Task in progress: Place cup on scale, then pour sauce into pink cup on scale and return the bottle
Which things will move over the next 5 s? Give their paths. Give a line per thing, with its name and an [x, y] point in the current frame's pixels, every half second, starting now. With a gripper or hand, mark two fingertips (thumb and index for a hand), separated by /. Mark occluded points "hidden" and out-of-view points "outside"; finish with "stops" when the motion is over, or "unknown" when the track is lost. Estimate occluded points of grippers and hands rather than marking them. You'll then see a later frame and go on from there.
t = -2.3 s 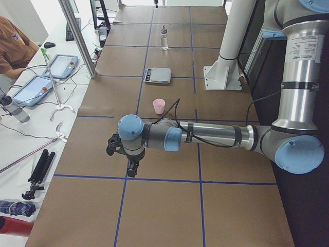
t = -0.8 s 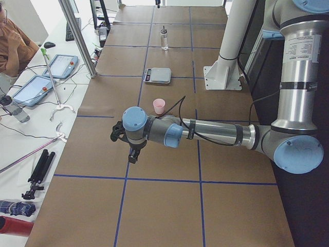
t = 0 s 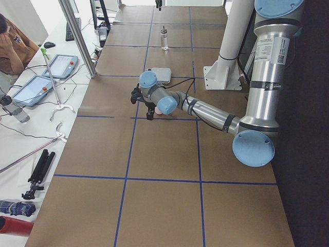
pink cup: [159, 106] [159, 106] [159, 106] [159, 106] [159, 103] [156, 87] [158, 71] [159, 67] stops
hand on the left: [5, 33]/[4, 29] [6, 34]/[4, 30] [8, 34]/[4, 31] [12, 42]/[10, 41] [24, 67]/[26, 69] stops
robot's left gripper: [152, 119]/[156, 106] [155, 108]/[158, 97] [156, 111]/[158, 100] [157, 113]/[159, 104] [160, 109]/[160, 108] [157, 90]/[157, 89] [160, 72]/[160, 72] [160, 69]/[160, 69] [162, 70]/[162, 70] [162, 70]/[162, 70] [162, 68]/[162, 67]

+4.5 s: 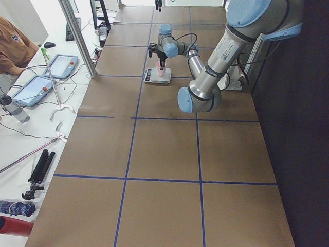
robot's left gripper: [162, 70]/[162, 70] [162, 68]/[162, 67] [158, 63]/[158, 58] stops
robot's right gripper: [162, 13]/[159, 12] [161, 14]/[159, 13] [162, 17]/[158, 16] [166, 20]/[163, 19] [175, 34]/[171, 32] [174, 39]/[173, 37] [173, 42]/[172, 39] [171, 42]/[170, 37] [168, 41]/[168, 36] [167, 42]/[167, 37] [166, 44]/[166, 39]

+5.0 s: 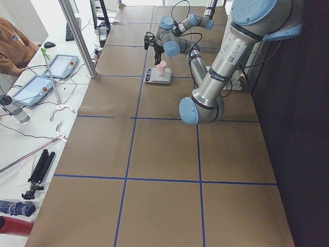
robot's left gripper: [156, 65]/[156, 59] [156, 66]/[156, 60] [156, 66]/[156, 60] [156, 66]/[156, 60] [156, 66]/[156, 60] [156, 66]/[156, 60] [155, 66]/[155, 60] [154, 69]/[154, 63] [155, 71]/[155, 65] [155, 74]/[155, 68] [155, 75]/[156, 68]
robot's right gripper: [166, 45]/[166, 39] [165, 46]/[165, 40] [164, 47]/[165, 41] [164, 46]/[164, 41] [163, 45]/[163, 41] [162, 45]/[162, 40] [160, 47]/[160, 42] [157, 51]/[156, 45] [156, 53]/[155, 45] stops

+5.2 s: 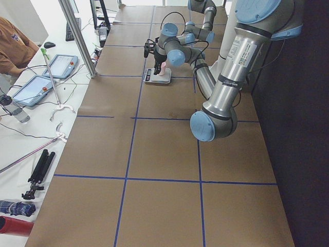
clear glass sauce bottle: hidden hidden [156, 44] [155, 43] [154, 42] [154, 41] [154, 40] [154, 38] [154, 36] [156, 36] [157, 36]
robot's right gripper: [156, 52]/[153, 44] [155, 51]/[152, 44] [155, 50]/[152, 44] [154, 48]/[151, 42] [153, 46]/[150, 41] [153, 45]/[150, 41] [152, 44]/[150, 40] [152, 41]/[150, 36] [152, 40]/[150, 34] [154, 42]/[151, 34] [155, 45]/[153, 36]

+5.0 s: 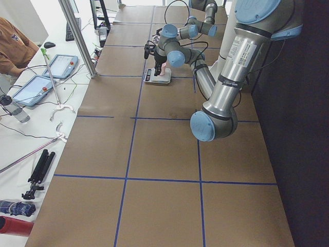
robot's right gripper: [155, 45]/[153, 37] [157, 49]/[156, 43] [156, 46]/[158, 43] [157, 43]/[159, 39] [158, 44]/[160, 40] [158, 44]/[160, 40] [160, 44]/[162, 41] [161, 45]/[164, 41] [162, 45]/[164, 41] [163, 46]/[165, 41] [168, 48]/[170, 42]

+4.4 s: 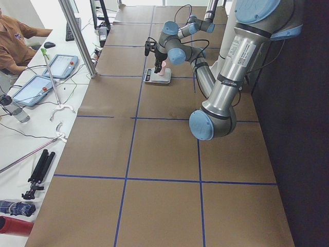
robot's left gripper: [156, 73]/[156, 66] [156, 73]/[157, 66] [156, 74]/[157, 67] [155, 78]/[156, 72] [145, 91]/[149, 85] [127, 106]/[133, 100] [117, 129]/[124, 121] [108, 165]/[119, 150] [117, 180]/[125, 161] [118, 180]/[126, 162] [120, 186]/[128, 169]
robot's right gripper: [162, 45]/[165, 41] [166, 48]/[168, 42] [173, 46]/[175, 40] [177, 42]/[177, 36] [176, 38]/[176, 30] [174, 33]/[172, 25] [168, 21]/[167, 15] [161, 6]/[159, 0] [163, 5]/[161, 1] stops

